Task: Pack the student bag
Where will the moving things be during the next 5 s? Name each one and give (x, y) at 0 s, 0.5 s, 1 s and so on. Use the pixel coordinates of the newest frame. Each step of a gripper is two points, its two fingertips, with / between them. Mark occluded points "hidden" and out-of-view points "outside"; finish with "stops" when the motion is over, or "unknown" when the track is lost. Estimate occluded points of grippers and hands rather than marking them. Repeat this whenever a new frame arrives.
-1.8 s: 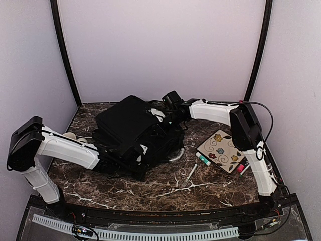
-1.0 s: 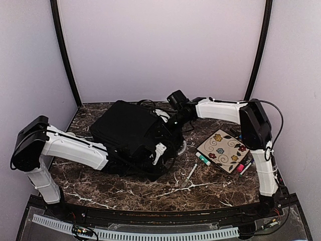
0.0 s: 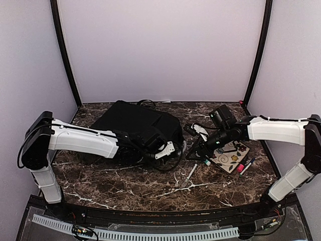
left gripper: (169, 156)/(167, 158) (169, 148)/(167, 150) (168, 139)/(167, 142) (167, 135)/(166, 138) (166, 135)/(165, 138) stops
right gripper: (186, 155)/(190, 159) (187, 149)/(192, 153) (177, 148)/(180, 152) (172, 146)/(175, 150) (172, 144)/(175, 147) (173, 144)/(175, 147) (171, 145)/(174, 148) (172, 146)/(175, 149) (184, 143)/(187, 146) (173, 148)/(177, 152) (171, 146)/(174, 151)

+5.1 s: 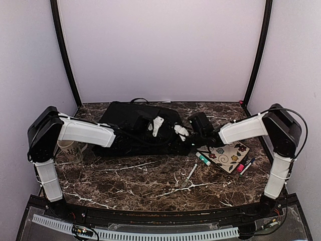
black backpack: (137, 129) (137, 129) (138, 129) (138, 130) (138, 130) (138, 130) (138, 130) (138, 131) (138, 132) (139, 134) (137, 140)
left gripper: (164, 136)/(163, 139) (164, 136)/(163, 139) (165, 136)/(164, 139) (165, 136)/(164, 139) (165, 136)/(164, 139) (165, 136)/(164, 139) (165, 137)/(164, 140) (165, 145)/(164, 151) (172, 157)/(170, 161) (169, 161)/(167, 164) (157, 166)/(155, 169)
right gripper: (171, 146)/(174, 151) (172, 145)/(174, 148) (174, 144)/(176, 147) (176, 144)/(178, 147) (177, 144)/(179, 146) (177, 144)/(179, 146) (177, 144)/(179, 147) (180, 145)/(182, 148) (182, 146)/(184, 148) (188, 142)/(190, 144) (187, 147)/(189, 149)

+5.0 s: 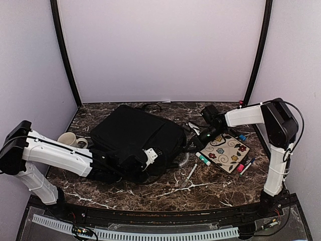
black backpack: (136, 140) (132, 143) (133, 143) (134, 144) (137, 146) (138, 148) (136, 150) (136, 151) (136, 151) stops
left gripper: (156, 167)/(154, 170) (144, 165)/(143, 170) (165, 161)/(164, 165) (167, 163)/(166, 166) (163, 171)/(161, 174) (165, 173)/(163, 176) (173, 170)/(171, 173) (181, 167)/(179, 170) (180, 165)/(178, 168) (170, 166)/(168, 169) (170, 167)/(168, 170)
right gripper: (187, 147)/(189, 149) (176, 152)/(178, 154) (176, 152)/(178, 154) (178, 150)/(180, 152) (185, 146)/(187, 148) (185, 146)/(187, 148) (181, 149)/(183, 151) (180, 150)/(182, 152) (179, 150)/(181, 152) (175, 149)/(177, 151) (176, 147)/(178, 149)

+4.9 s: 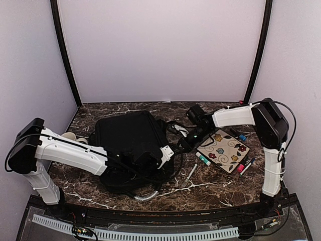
black backpack: (133, 151) (134, 151) (139, 152) (140, 152) (140, 152) (140, 149) (139, 146) (137, 147) stops
left gripper: (170, 166)/(168, 169) (173, 170)/(171, 173) (179, 164)/(177, 168) (166, 155)/(164, 160) (148, 153)/(147, 156) (152, 146)/(150, 148) (153, 139)/(151, 141) (142, 132)/(140, 134) (141, 131)/(139, 133) stops
right gripper: (175, 148)/(177, 150) (185, 134)/(190, 137) (193, 128)/(200, 131) (194, 131)/(201, 134) (204, 131)/(214, 134) (206, 139)/(216, 142) (204, 145)/(215, 148) (194, 158)/(204, 158) (192, 166)/(202, 164) (189, 175)/(197, 174) (188, 177)/(193, 177)

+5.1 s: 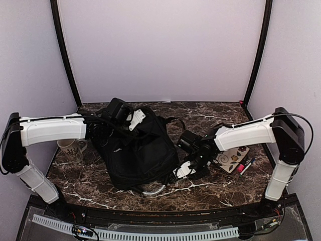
left gripper: (139, 131)/(137, 133) (138, 129)/(136, 131) (136, 128)/(134, 130) (134, 126)/(132, 128) (133, 125)/(131, 127) stops
right gripper: (188, 177)/(192, 177) (174, 170)/(177, 170) (149, 158)/(152, 159) (136, 155)/(138, 156) (130, 149)/(133, 150) (129, 145)/(132, 146) (127, 154)/(133, 157) (154, 163)/(163, 166) (199, 157)/(209, 159) (209, 159)/(219, 162) (209, 161)/(219, 162)

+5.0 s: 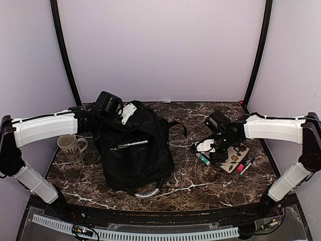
green and white glue stick: (203, 159) hidden hidden hidden (190, 148) (188, 151) (187, 153) (187, 144) hidden hidden hidden
right gripper: (209, 161)/(219, 162) (204, 162)/(210, 164) (197, 156)/(202, 159) (189, 149)/(195, 151) (183, 141)/(189, 141) (183, 147)/(188, 146) (183, 153)/(188, 151) (173, 145)/(178, 145) (146, 150)/(150, 151) (135, 159)/(139, 161) (129, 146)/(133, 148)

